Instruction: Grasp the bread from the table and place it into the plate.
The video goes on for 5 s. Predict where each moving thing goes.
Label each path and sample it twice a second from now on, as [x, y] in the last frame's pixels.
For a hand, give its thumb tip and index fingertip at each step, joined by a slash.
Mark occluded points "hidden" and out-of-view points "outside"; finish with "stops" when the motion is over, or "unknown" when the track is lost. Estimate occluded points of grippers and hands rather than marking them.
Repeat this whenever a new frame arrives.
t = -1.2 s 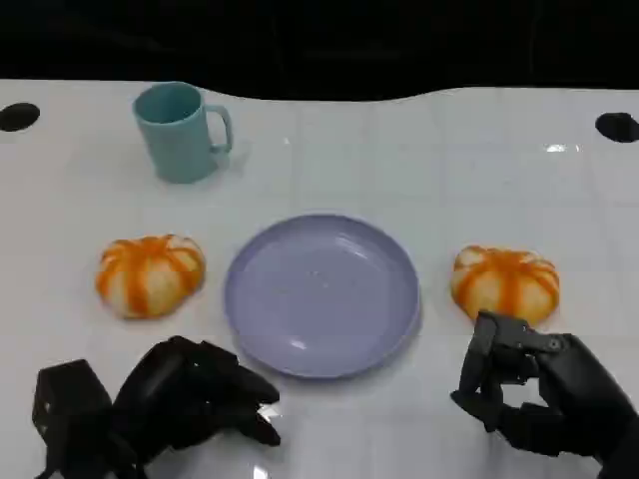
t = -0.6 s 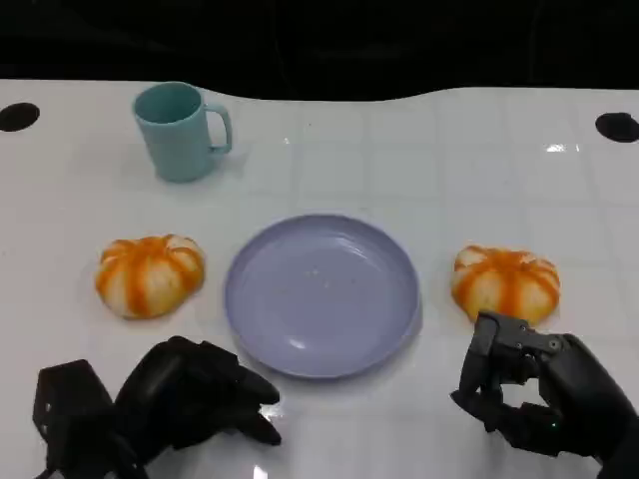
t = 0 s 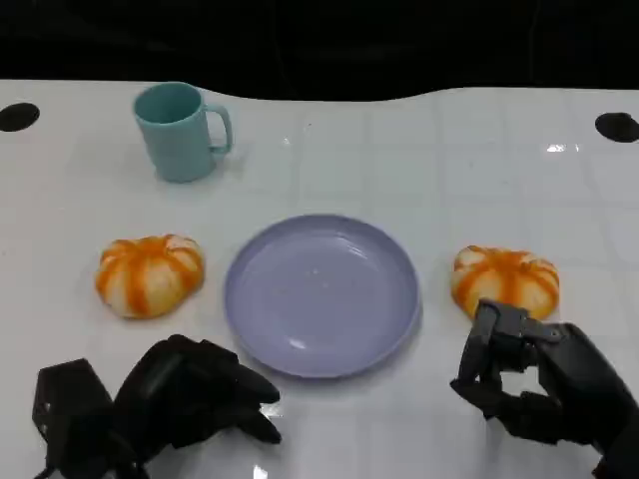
orange-striped bread roll: [505, 287] [505, 287] [505, 287] [505, 287] [505, 287] [505, 287] [506, 286] [501, 279] [489, 267] [467, 249] [395, 253]
right robot hand: [452, 384]/[464, 385] [476, 372]/[467, 322] [499, 359]/[470, 259] [503, 349]/[467, 234] [494, 340]/[460, 235] [492, 338]/[462, 240] [497, 339]/[473, 248] [492, 331]/[472, 249] [478, 316]/[462, 249] [458, 299]/[441, 237] [394, 304]/[367, 242]

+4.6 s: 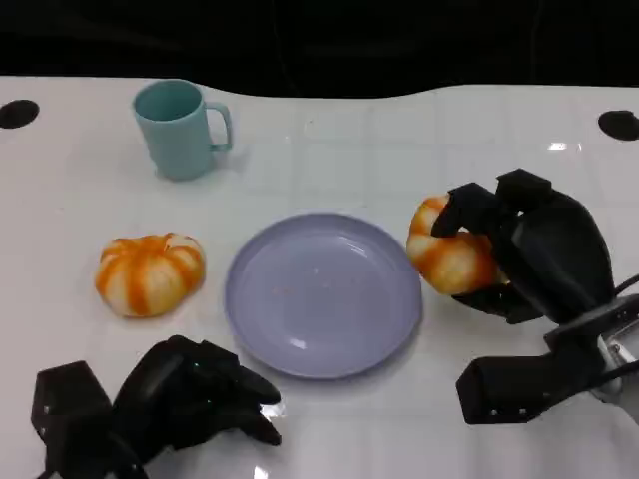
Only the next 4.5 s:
orange-striped bread roll: [461, 244] [378, 255] [349, 293] [321, 307] [297, 319] stops
right robot hand: [453, 295]/[435, 234] [379, 306]/[350, 244] [353, 338]/[319, 278] [341, 329]/[303, 246] [336, 324]/[296, 219] [361, 336]/[328, 229] [396, 358]/[382, 301] [424, 378]/[423, 355] [440, 396]/[446, 382] [456, 413]/[468, 409]

